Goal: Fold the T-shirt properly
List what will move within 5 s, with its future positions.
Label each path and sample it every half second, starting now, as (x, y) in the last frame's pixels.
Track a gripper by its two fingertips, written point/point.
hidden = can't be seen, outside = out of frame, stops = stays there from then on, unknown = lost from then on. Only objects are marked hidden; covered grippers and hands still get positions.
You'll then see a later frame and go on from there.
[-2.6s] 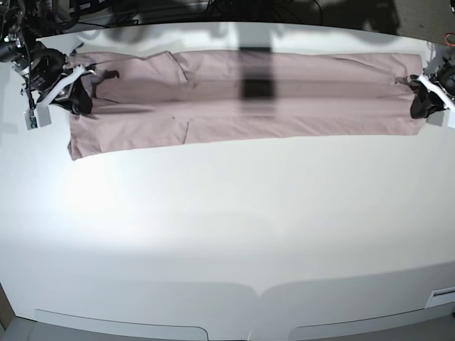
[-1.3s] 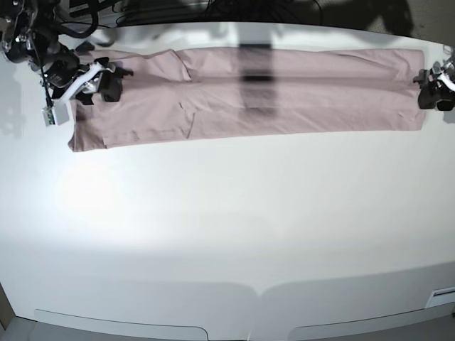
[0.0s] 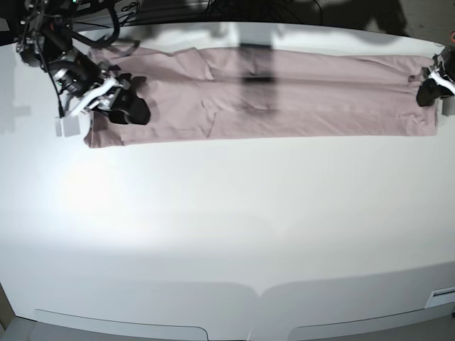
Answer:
pink T-shirt: (257, 95) (281, 97) (272, 97) (259, 97) (257, 96) (256, 96) (255, 96) (255, 96) (255, 96) (255, 96) (242, 97)
robot's left gripper: (422, 102)/(421, 102) outside/(454, 113) (402, 113)/(400, 113) (350, 116)/(348, 115) (309, 109)/(291, 102) (320, 130)/(299, 118) (404, 150)/(383, 144) (401, 132)/(380, 126) stops
robot's right gripper: (147, 124)/(131, 129) (257, 111)/(237, 123) (271, 118)/(250, 132) (271, 121)/(250, 135) (271, 132)/(250, 146) (270, 125)/(250, 140) (170, 119)/(148, 131) (109, 94)/(94, 98) (137, 99)/(125, 101) (172, 93)/(160, 97) (168, 96)/(167, 96)

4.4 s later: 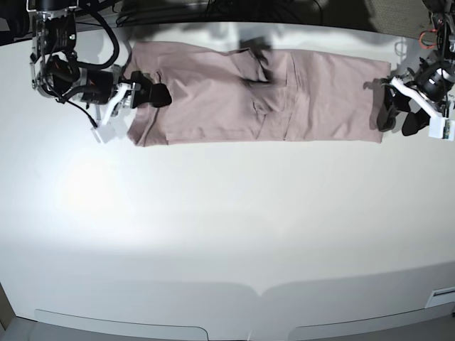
pink T-shirt: (255, 96) (249, 96) (221, 100) (220, 110) (250, 111) (261, 112) (268, 111) (282, 109) (282, 109) (281, 110) (288, 117)
robot's left gripper: (401, 131)/(380, 126) (401, 131)/(380, 126) (401, 127)/(380, 122) (401, 127)/(380, 122) (399, 127)/(378, 121) (397, 127)/(376, 120) (397, 127)/(376, 120) (397, 127)/(376, 120) (349, 91)/(348, 91) (292, 67)/(292, 67) (317, 96)/(317, 96)
robot's right gripper: (170, 94)/(159, 98) (171, 93)/(166, 95) (106, 116)/(105, 116) (168, 131)/(167, 132) (274, 129)/(272, 130) (311, 131)/(309, 132) (360, 114)/(345, 126) (379, 105)/(365, 121) (305, 168)/(305, 168) (269, 158)/(269, 158) (252, 148)/(252, 148)

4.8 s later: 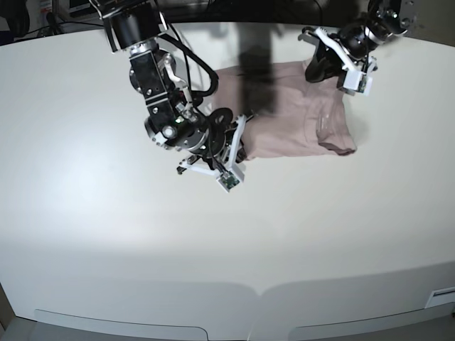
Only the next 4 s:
pink T-shirt: (280, 112) (299, 125) (316, 133) (325, 130) (323, 128) (322, 126) stops
robot's left gripper: (312, 77)/(312, 77) (352, 125)/(352, 125) (362, 157)/(362, 157) (372, 178)/(372, 178) (401, 138)/(401, 138) (437, 74)/(437, 74) (421, 16)/(421, 16) outside outside
robot's right gripper: (258, 152)/(258, 152) (244, 132)/(244, 132) (273, 88)/(273, 88) (299, 75)/(299, 75) (263, 103)/(263, 103) (206, 56)/(206, 56) outside outside outside

